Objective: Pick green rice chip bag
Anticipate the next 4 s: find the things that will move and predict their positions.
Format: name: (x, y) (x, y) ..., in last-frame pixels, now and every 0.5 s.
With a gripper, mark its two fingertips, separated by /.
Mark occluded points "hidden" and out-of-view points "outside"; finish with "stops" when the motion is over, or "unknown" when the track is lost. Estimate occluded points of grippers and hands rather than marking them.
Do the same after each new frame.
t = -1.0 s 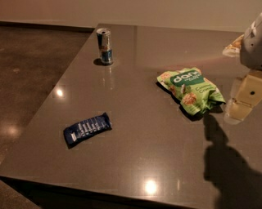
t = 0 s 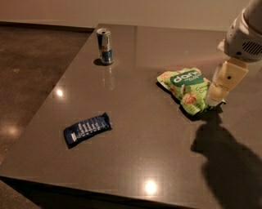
green rice chip bag: (191, 91) (191, 91) (191, 91) (191, 91) (191, 91) (192, 90) (193, 87) (193, 81) (190, 71)
robot gripper: (210, 104)/(219, 48) (199, 94)/(224, 50) (186, 89)/(223, 55) (180, 90)/(219, 63) (180, 92)/(216, 70) (183, 91)/(211, 74) (188, 87)/(204, 77) (190, 81)/(198, 75) (187, 70)/(195, 64)

